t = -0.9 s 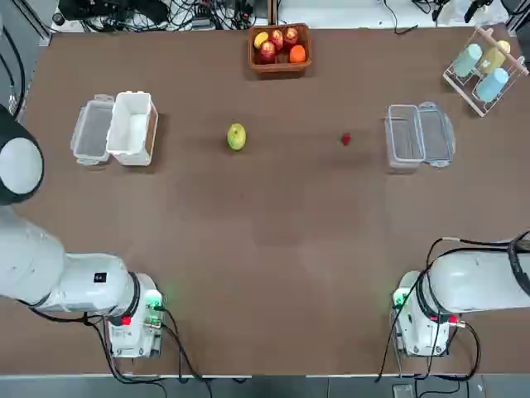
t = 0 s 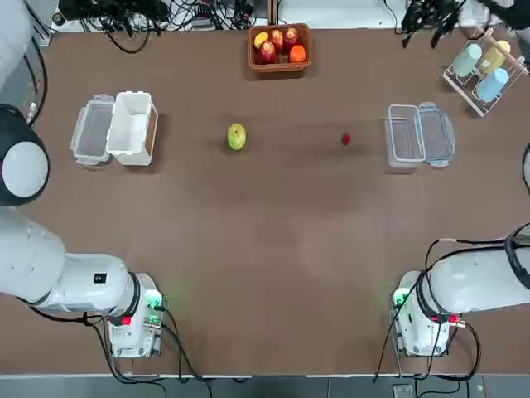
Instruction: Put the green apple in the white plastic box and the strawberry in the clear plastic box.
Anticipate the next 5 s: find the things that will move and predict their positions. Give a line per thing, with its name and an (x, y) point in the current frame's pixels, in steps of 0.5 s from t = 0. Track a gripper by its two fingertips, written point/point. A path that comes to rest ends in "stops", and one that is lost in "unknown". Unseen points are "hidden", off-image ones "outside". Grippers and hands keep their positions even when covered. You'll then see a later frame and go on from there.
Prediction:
green apple: (237, 137) (237, 137) (237, 137) (237, 137) (237, 137) (227, 125) (210, 104) (194, 84) (161, 88) (131, 99) (130, 117)
left gripper: (131, 36)/(159, 35) (175, 77)/(201, 73) (205, 106)/(229, 101) (214, 119)/(237, 114) (223, 132)/(245, 127) (217, 125)/(239, 121) (200, 106)/(222, 101) (184, 86)/(206, 82) (151, 91)/(173, 87) (122, 102)/(144, 100) (119, 112)/(142, 110)
right gripper: (404, 47)/(433, 47) (367, 81)/(392, 80) (344, 108)/(365, 106) (341, 123)/(360, 121) (338, 138)/(355, 136) (336, 143)/(353, 142) (337, 143)/(352, 142) (337, 142)/(352, 143) (339, 142)/(351, 143) (341, 143)/(351, 142) (349, 138)/(357, 137)

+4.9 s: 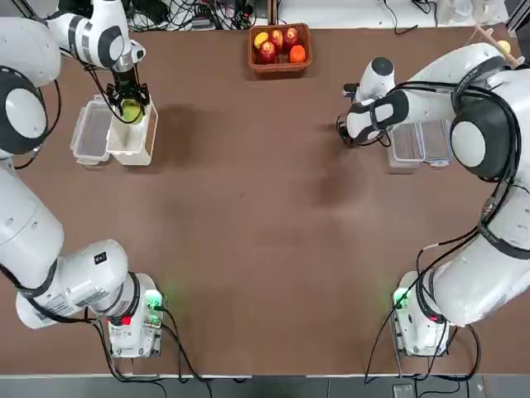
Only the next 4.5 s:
green apple: (131, 110) (128, 143) (132, 145) stops
red strawberry: (347, 139) (373, 119) (399, 120) (407, 124) (403, 131) (402, 136) stops
left gripper: (121, 114)/(143, 112) (113, 104)/(139, 102) (106, 56)/(133, 52) outside outside outside outside outside outside outside
right gripper: (344, 143)/(352, 142) (369, 121)/(378, 120) (396, 122)/(405, 121) (404, 127)/(413, 126) (400, 133)/(409, 132) (399, 134)/(410, 133) (404, 119)/(420, 118) (418, 81)/(441, 81) (432, 50)/(459, 50) (443, 31)/(473, 31)

